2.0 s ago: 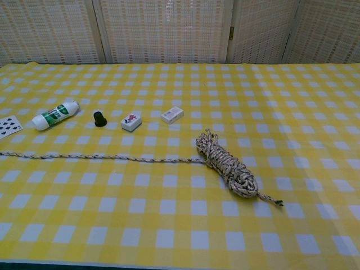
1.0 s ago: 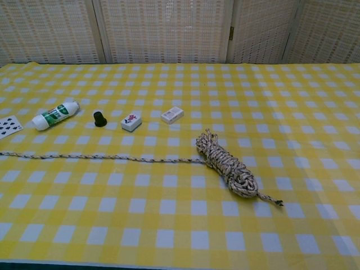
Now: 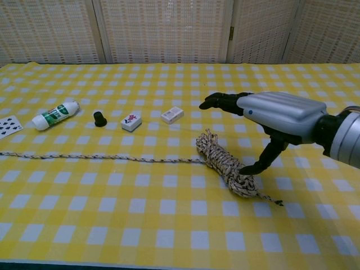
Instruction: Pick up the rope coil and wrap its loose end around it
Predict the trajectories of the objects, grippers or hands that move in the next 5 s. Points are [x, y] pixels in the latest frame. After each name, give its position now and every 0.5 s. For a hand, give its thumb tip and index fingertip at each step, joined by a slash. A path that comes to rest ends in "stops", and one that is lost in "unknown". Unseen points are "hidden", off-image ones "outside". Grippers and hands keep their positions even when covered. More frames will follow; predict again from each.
beige speckled rope coil: [224, 164] [225, 158] [229, 147] [231, 145] [231, 145] [231, 146] [236, 134] [248, 112] [258, 103] [260, 109] [259, 109]
left robot hand: outside outside outside outside outside outside outside outside [24, 143]/[29, 129] [31, 151]/[35, 142] [32, 154]/[35, 146]
right robot hand: [240, 172]/[200, 107] [231, 173]/[195, 115] [251, 160]/[219, 107] [253, 158]/[225, 111] [243, 156]/[229, 134] [240, 154]/[233, 139] [244, 140]/[237, 126] [256, 119]/[249, 102] [265, 111]/[259, 95] [267, 116]/[260, 100] [265, 116]/[259, 100]

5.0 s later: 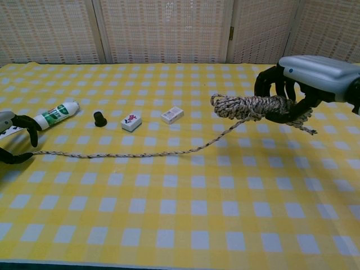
beige speckled rope coil: [259, 109] [259, 109] [259, 109] [258, 112] [243, 109] [202, 125] [147, 128] [143, 80] [187, 37] [222, 15] [238, 8]
left robot hand: [32, 154]/[35, 146] [33, 156]/[34, 151] [34, 154]/[34, 152] [34, 150]/[35, 150] [38, 115]/[41, 115] [58, 55]/[62, 56] [122, 16]/[126, 17] [118, 17]/[124, 19] [75, 44]/[81, 47] [46, 75]/[52, 77] [43, 84]/[48, 85]
right robot hand: [265, 116]/[259, 100] [264, 116]/[259, 100] [264, 116]/[259, 100] [264, 119]/[258, 103] [253, 117]/[247, 99] [220, 137]/[210, 114] [160, 141]/[156, 117] [145, 93]/[150, 73] [183, 41]/[191, 26] [218, 10]/[224, 1] [237, 1]/[238, 0]

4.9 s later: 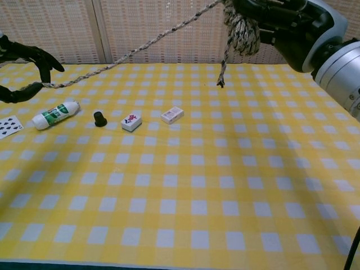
beige speckled rope coil: [236, 8] [247, 9] [189, 47] [146, 97] [135, 124] [161, 82] [202, 38] [214, 26] [217, 22] [167, 59] [144, 102]
left robot hand: [42, 84]/[47, 85] [48, 84]/[52, 85] [71, 60]/[75, 61] [114, 47]/[119, 47] [157, 43]/[161, 46] [153, 59]/[159, 60] [121, 77]/[127, 80] [99, 72]/[104, 73] [94, 73]/[99, 74] [104, 72]/[109, 74] [118, 71]/[122, 74]
right robot hand: [233, 2]/[236, 0] [250, 0]/[247, 0] [193, 61]/[197, 29] [159, 111]/[157, 80] [139, 133]/[144, 109] [158, 86]/[169, 74] [198, 35]/[208, 32] [211, 18]/[218, 7] [214, 21]/[219, 0] [179, 75]/[179, 39] [159, 117]/[154, 81]

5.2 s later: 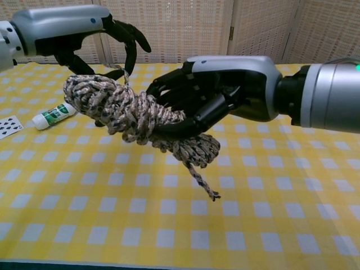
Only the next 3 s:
beige speckled rope coil: [138, 118] [137, 128] [148, 110] [157, 83] [170, 57] [180, 56] [209, 52]
left robot hand: [123, 71]/[128, 74] [138, 61]/[142, 64] [142, 66]/[146, 68] [142, 58]/[148, 60] [141, 60]/[147, 62] [134, 73]/[139, 63] [90, 75]/[99, 58]
right robot hand: [153, 130]/[147, 97] [145, 138]/[144, 111] [150, 118]/[155, 95] [157, 91]/[168, 74] [168, 65]/[180, 52] [180, 64]/[192, 49] [212, 61]/[221, 41]

